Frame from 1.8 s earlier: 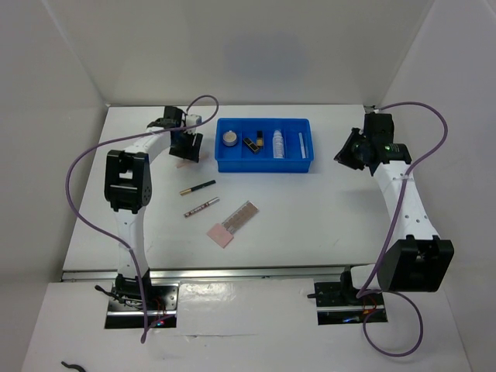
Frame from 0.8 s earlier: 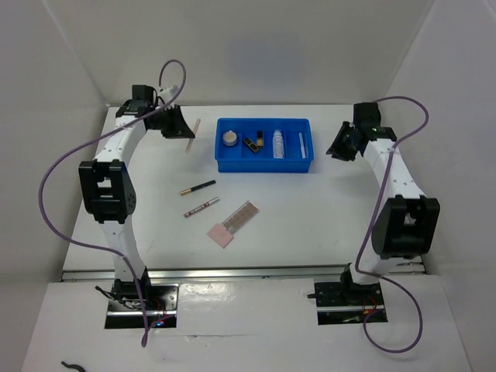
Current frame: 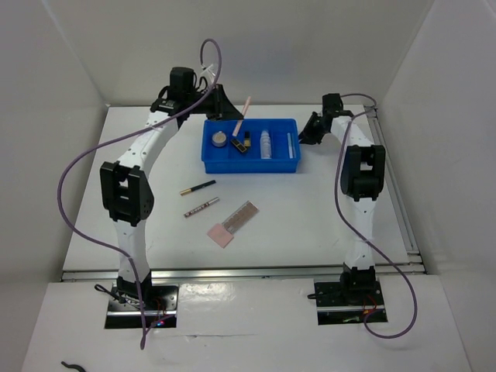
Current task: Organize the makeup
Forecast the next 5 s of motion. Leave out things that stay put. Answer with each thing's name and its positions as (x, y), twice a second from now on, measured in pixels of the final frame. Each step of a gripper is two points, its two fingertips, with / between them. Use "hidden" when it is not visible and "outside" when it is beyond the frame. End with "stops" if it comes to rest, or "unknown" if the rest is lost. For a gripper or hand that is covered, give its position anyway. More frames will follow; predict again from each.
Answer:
blue divided tray: (251, 146) (231, 146) stops
pale pink makeup stick: (242, 116) (263, 133) (270, 141) (273, 148) stops
lip gloss tube with silver cap: (201, 207) (201, 207) (201, 207) (201, 207) (201, 207) (201, 207) (203, 204) (223, 178) (264, 138) (268, 150) (268, 150)
round powder jar: (219, 139) (200, 139) hidden hidden (199, 139) (199, 139) (199, 139) hidden (199, 139) hidden hidden
black and gold lipstick: (239, 145) (220, 146) (220, 146) (220, 146) (220, 146) (220, 146) (220, 146) hidden (220, 146) (220, 146) hidden
small gold tube with black cap: (247, 139) (228, 140) (228, 140) hidden (228, 140) (228, 140) (228, 140) (228, 140) (228, 140) (228, 140) hidden
small white bottle: (265, 144) (239, 146) (243, 146) stops
thin light blue stick: (290, 145) (256, 147) (261, 147) (267, 147) (267, 147) (267, 147) (267, 147) (267, 147) (267, 147) (266, 146) (256, 146)
robot's left gripper: (242, 118)/(243, 118) (263, 133)/(264, 133) (264, 138)/(271, 134) (240, 145)/(257, 143) (191, 203)/(209, 207) (192, 204)/(209, 208) (202, 204)/(205, 205) (229, 169)/(229, 169) (265, 137)/(265, 137) (258, 137)/(271, 131) (212, 156)/(231, 162)
robot's right gripper: (296, 140)/(299, 142) (297, 150)/(301, 153) (318, 148)/(323, 152) (326, 144)/(331, 148) (326, 149)/(332, 153) (327, 149)/(333, 153) (328, 151)/(334, 154) stops

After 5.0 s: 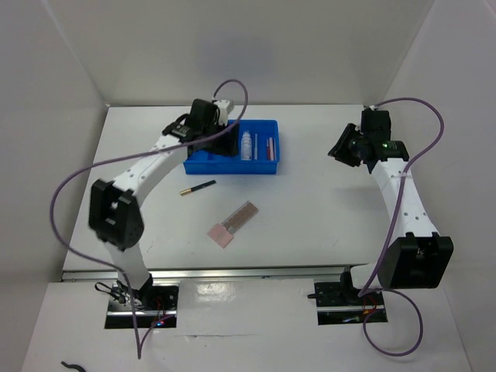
black and gold makeup pen: (198, 188) (198, 188) (198, 188) (200, 190) (221, 201) (235, 179) (249, 157) (257, 146) stops
robot's left gripper: (220, 149)/(238, 153) (184, 186)/(201, 193) (184, 186)/(200, 191) (197, 191)/(202, 192) (218, 202)/(221, 203) (254, 140)/(256, 140) (259, 143)/(267, 140) (242, 137)/(264, 135) (219, 194)/(243, 200) (205, 229)/(230, 230) (200, 239)/(223, 238)

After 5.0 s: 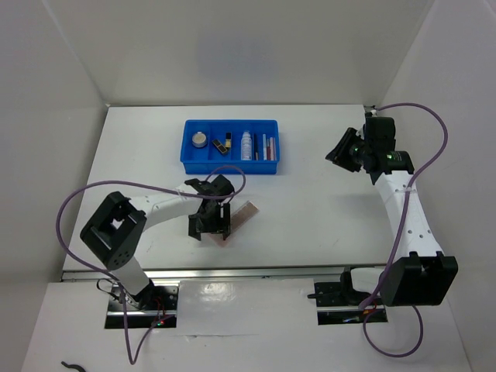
pink square compact: (220, 235) (220, 235) (220, 235) (212, 242) (208, 244) (207, 243) (207, 243) (207, 243) (208, 226) (204, 157) (195, 139)
robot's left gripper: (200, 239)/(223, 238) (193, 233)/(218, 231) (208, 235)/(233, 235) (200, 242)/(226, 240) (193, 247)/(218, 242) (193, 237)/(218, 229) (196, 239)/(216, 223) (197, 249)/(216, 234) (200, 234)/(213, 225) (194, 145)/(211, 141) (181, 133)/(197, 132)

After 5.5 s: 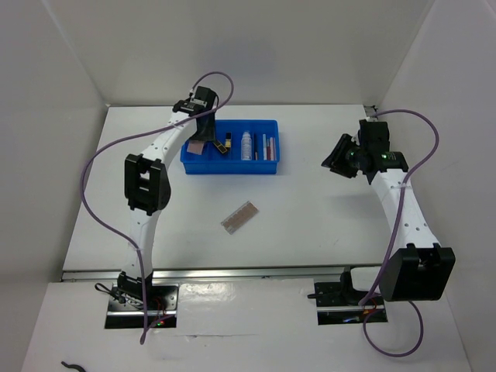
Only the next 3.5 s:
long eyeshadow palette: (239, 217) (239, 217) (239, 217) (239, 217) (236, 212) (212, 168) (198, 136) (197, 144)
robot's left gripper: (185, 141)/(205, 141) (193, 146)/(215, 149) (230, 207)/(250, 222) (232, 210)/(250, 224) (234, 211)/(247, 219) (193, 146)/(210, 147) (187, 137)/(202, 135) (183, 134)/(206, 131)

